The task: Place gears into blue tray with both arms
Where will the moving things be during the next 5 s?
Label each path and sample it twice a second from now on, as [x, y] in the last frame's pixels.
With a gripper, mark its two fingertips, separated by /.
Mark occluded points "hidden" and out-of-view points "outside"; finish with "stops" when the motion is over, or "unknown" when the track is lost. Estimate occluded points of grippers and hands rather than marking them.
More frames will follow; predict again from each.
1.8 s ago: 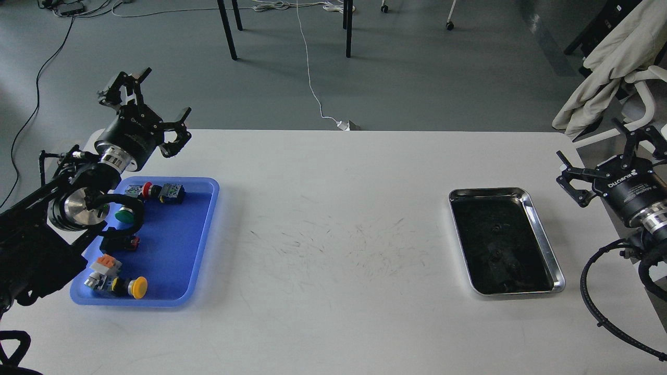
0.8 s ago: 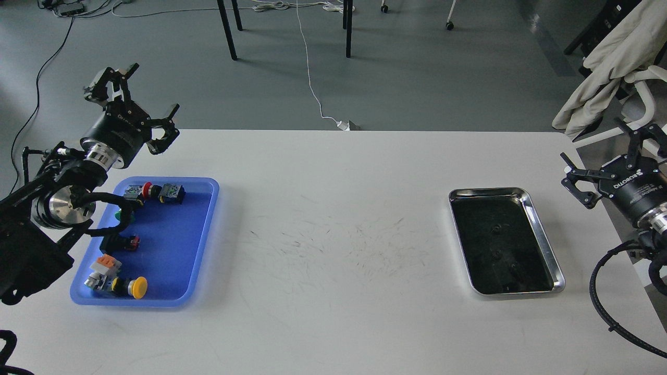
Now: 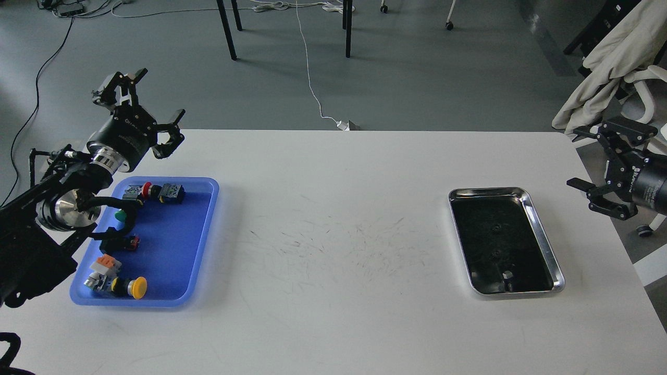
small black gear: [496, 227] [496, 227] [496, 227] [496, 227] hidden [485, 224] [466, 188] [346, 191] [298, 197] [297, 224] [296, 251]
robot's left gripper: [143, 74]/[179, 110] [134, 66]/[172, 102] [135, 64]/[173, 101] [132, 63]/[171, 100] [130, 62]/[169, 99] [130, 62]/[169, 99] [129, 61]/[168, 98] [129, 56]/[169, 93] [128, 56]/[168, 93] [128, 55]/[168, 92] [115, 42]/[158, 80]
robot's right gripper: [579, 128]/[569, 176] [505, 167]/[542, 187] [497, 209]/[538, 212] [488, 220]/[527, 223] [478, 226]/[505, 227] [493, 227]/[493, 227] [479, 179]/[480, 179] [358, 173]/[359, 173] [320, 192]/[320, 192] [300, 228]/[301, 228] [296, 249]/[301, 251]

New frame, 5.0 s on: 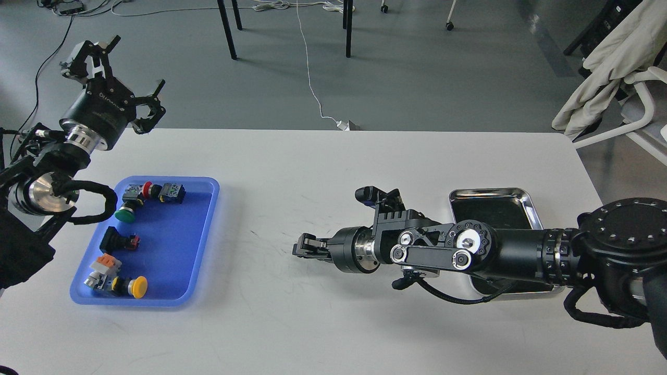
small black gear: [296, 252] [296, 253] [295, 254] [295, 254] [295, 254] [295, 254] [295, 254] [295, 254] [295, 254] [265, 228] [200, 210]
robot's left gripper: [115, 42]/[158, 80] [114, 41]/[157, 80] [119, 48]/[160, 87] [155, 27]/[182, 73] [256, 102]/[244, 127] [317, 246]/[292, 216] [318, 258]/[294, 228] [311, 264]/[291, 241] [301, 256]/[297, 252] [271, 235]/[269, 233] [198, 208]/[196, 206]
robot's right gripper: [296, 250]/[302, 251] [287, 243]/[317, 254] [266, 169]/[296, 191] outside/[457, 54] outside/[637, 102] [597, 107]/[555, 144] [560, 113]/[525, 153] [568, 104]/[530, 144] [578, 99]/[539, 139] [583, 93]/[542, 133] [584, 91]/[543, 132]

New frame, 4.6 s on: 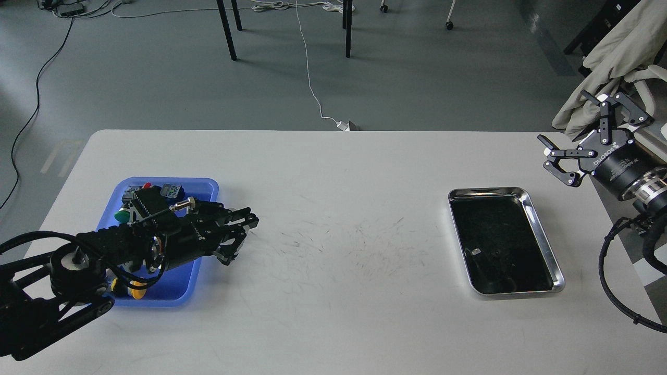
small black gear: [252, 218] [178, 207] [166, 222] [160, 225] stops
robot's left gripper: [252, 219]/[250, 216] [179, 209]/[177, 206] [169, 222]/[165, 219] [170, 228]/[149, 215] [177, 186]/[144, 169] [155, 25]/[145, 58] [168, 23]/[185, 67] stops
robot's right gripper: [583, 92]/[542, 133] [584, 91]/[543, 132] [585, 92]/[544, 132] [585, 92]/[544, 133] [587, 88]/[545, 129] [606, 69]/[561, 114] [549, 85]/[548, 133] [535, 190]/[572, 204] [506, 239]/[545, 245] [485, 246]/[521, 246] [487, 249]/[502, 248]

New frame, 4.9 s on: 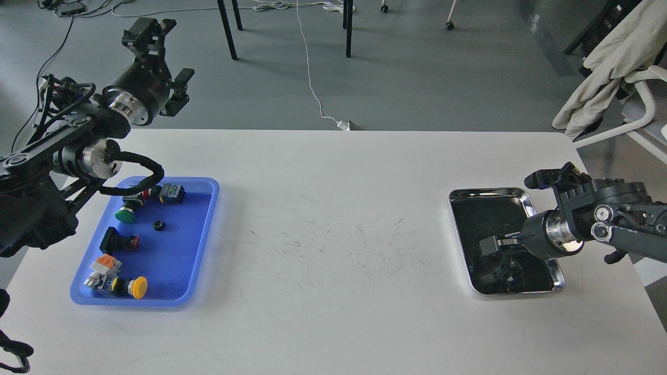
small black gear: [496, 253] [496, 253] [496, 253] [496, 253] [496, 253] [493, 252] [484, 234] [378, 194] [304, 217] [295, 215] [290, 227]
robot's left gripper: [168, 24]/[187, 69] [167, 24]/[187, 68] [166, 23]/[186, 68] [167, 24]/[186, 68] [165, 24]/[184, 68] [164, 23]/[183, 68] [164, 24]/[183, 68] [164, 21]/[183, 66] [162, 17]/[183, 62] [163, 16]/[184, 61] [159, 12]/[181, 58]
robot's right gripper: [485, 250]/[504, 248] [498, 249]/[502, 248] [498, 239]/[502, 238] [491, 233]/[530, 228] [482, 243]/[519, 239] [482, 251]/[498, 248] [487, 239]/[488, 239] [390, 187]/[391, 187] [293, 220]/[294, 220] [300, 213]/[302, 214] [290, 224]/[292, 225]

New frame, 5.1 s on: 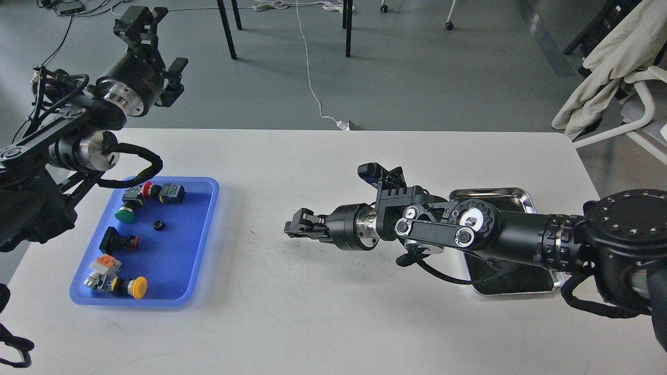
small black gear: [289, 230] [292, 247] [294, 255] [294, 255] [294, 255] [294, 255] [294, 255] [294, 255] [294, 255] [294, 255] [287, 250]
robot's left gripper: [159, 12]/[181, 58] [160, 13]/[182, 59] [158, 12]/[180, 58] [132, 9]/[153, 56] [155, 5]/[166, 53] [247, 103]/[223, 117] [295, 216]/[268, 192] [301, 254]/[277, 222] [312, 261]/[289, 231] [302, 262]/[286, 242] [291, 254]/[289, 251]
robot's right gripper: [290, 229]/[292, 230] [289, 243]/[300, 248] [285, 240]/[314, 254] [256, 178]/[284, 202] [459, 55]/[456, 100] outside/[624, 80] outside/[635, 94] [651, 65]/[607, 108] [605, 105]/[566, 142] [591, 113]/[552, 149] [592, 112]/[554, 148]

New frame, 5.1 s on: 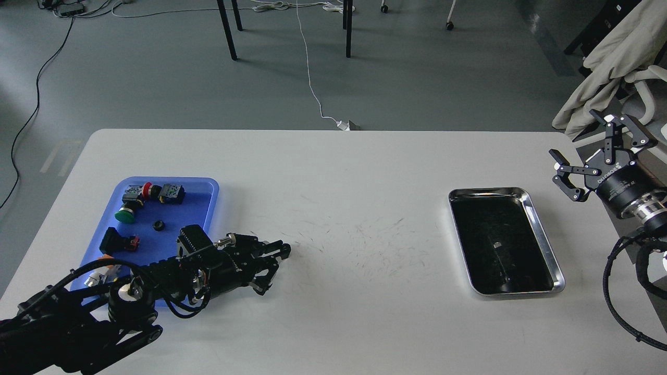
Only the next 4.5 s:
small black gear: [285, 248] [219, 196] [154, 227] [150, 241] [154, 247] [153, 258] stops
robot's left gripper: [286, 251]/[284, 249] [226, 202]/[224, 200] [154, 231]/[151, 229] [153, 243]/[150, 241] [161, 253]/[144, 241] [161, 233]/[131, 216] [121, 71]/[96, 86] [130, 29]/[148, 72] [137, 47]/[165, 88] [137, 47]/[169, 87]
robot's right gripper: [592, 112]/[554, 148] [594, 109]/[555, 145] [597, 108]/[558, 144] [599, 107]/[559, 143] [598, 107]/[559, 144] [598, 104]/[559, 141] [605, 59]/[561, 100] [549, 62]/[513, 105] [581, 89]/[539, 128] [586, 79]/[545, 122]

